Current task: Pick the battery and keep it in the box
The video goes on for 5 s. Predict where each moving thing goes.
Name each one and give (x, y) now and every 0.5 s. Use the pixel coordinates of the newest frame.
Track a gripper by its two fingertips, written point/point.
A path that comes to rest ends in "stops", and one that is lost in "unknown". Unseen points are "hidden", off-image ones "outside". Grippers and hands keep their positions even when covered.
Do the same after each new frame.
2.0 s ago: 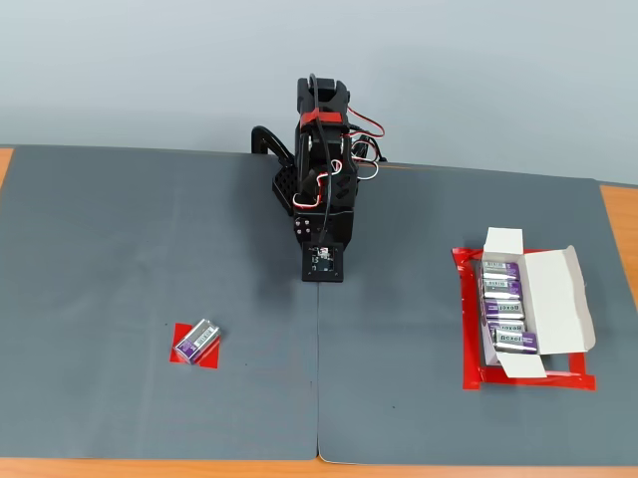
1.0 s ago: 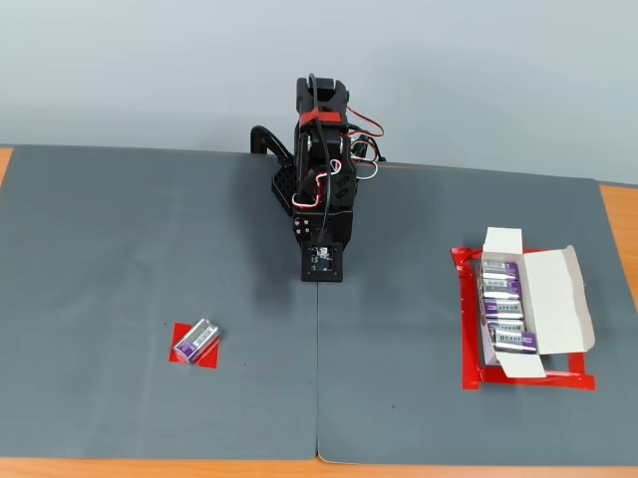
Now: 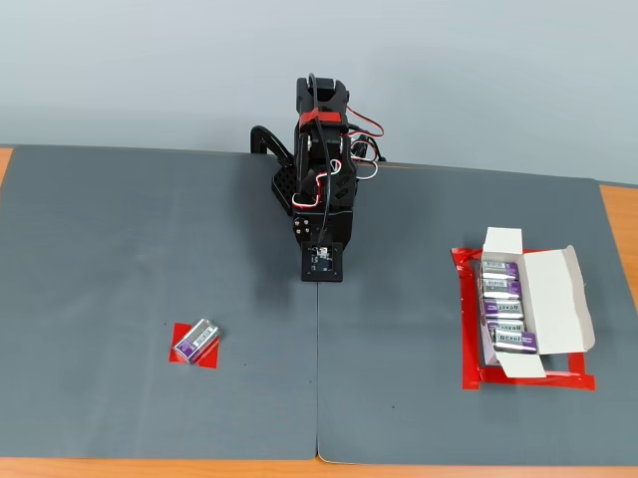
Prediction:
gripper: (320, 281)/(320, 281) (320, 281)/(320, 281) (320, 281)/(320, 281) (320, 281)/(320, 281) (321, 285)/(321, 285) (299, 288)/(299, 288) (232, 300)/(232, 300) (200, 321)/(200, 321) (198, 332)/(182, 320) (200, 344)/(182, 331) (201, 349)/(183, 337)

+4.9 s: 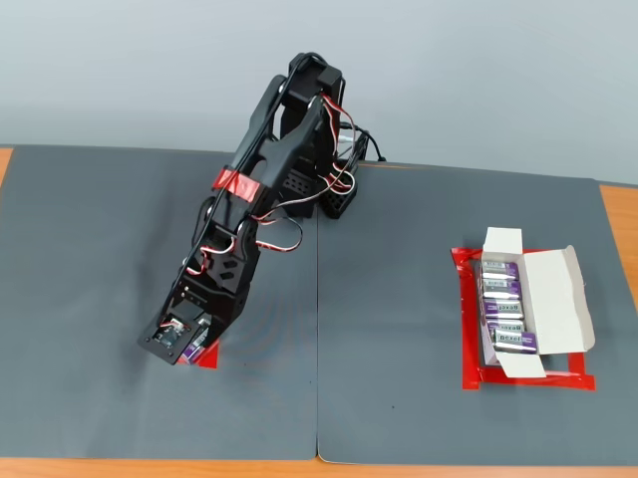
purple and silver 9V battery: (197, 341) (197, 341) (196, 341) (193, 339) (201, 337) (288, 334) (414, 317) (495, 298) (529, 284) (522, 290) (519, 293)
gripper: (201, 348)/(184, 335) (203, 350)/(186, 338) (204, 350)/(187, 339) (204, 350)/(193, 342) (205, 347)/(194, 339) (276, 346)/(260, 342) (428, 325)/(412, 329) (500, 301)/(488, 309) (541, 277)/(534, 287) (525, 287)/(519, 296) (528, 286)/(522, 295)

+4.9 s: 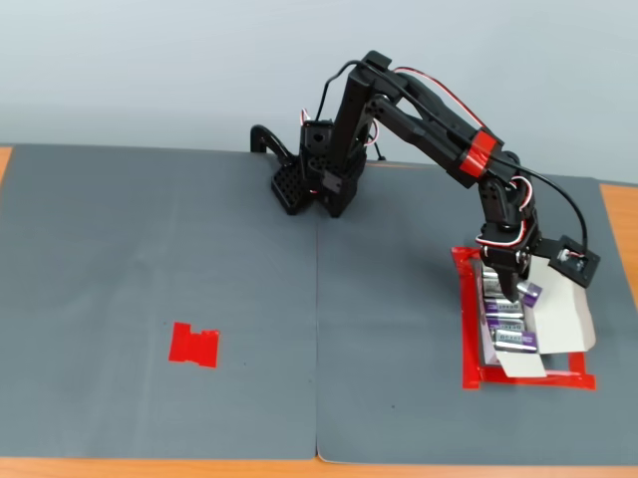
purple and silver 9V battery: (522, 290) (504, 305) stops
gripper: (526, 285)/(521, 295) (528, 286)/(518, 302) (528, 290)/(516, 308) (528, 285)/(528, 285) (474, 284)/(474, 284) (370, 282)/(370, 282) (323, 284)/(323, 284) (320, 298)/(320, 298) (318, 291)/(318, 291) (321, 281)/(321, 281) (321, 281)/(321, 281)

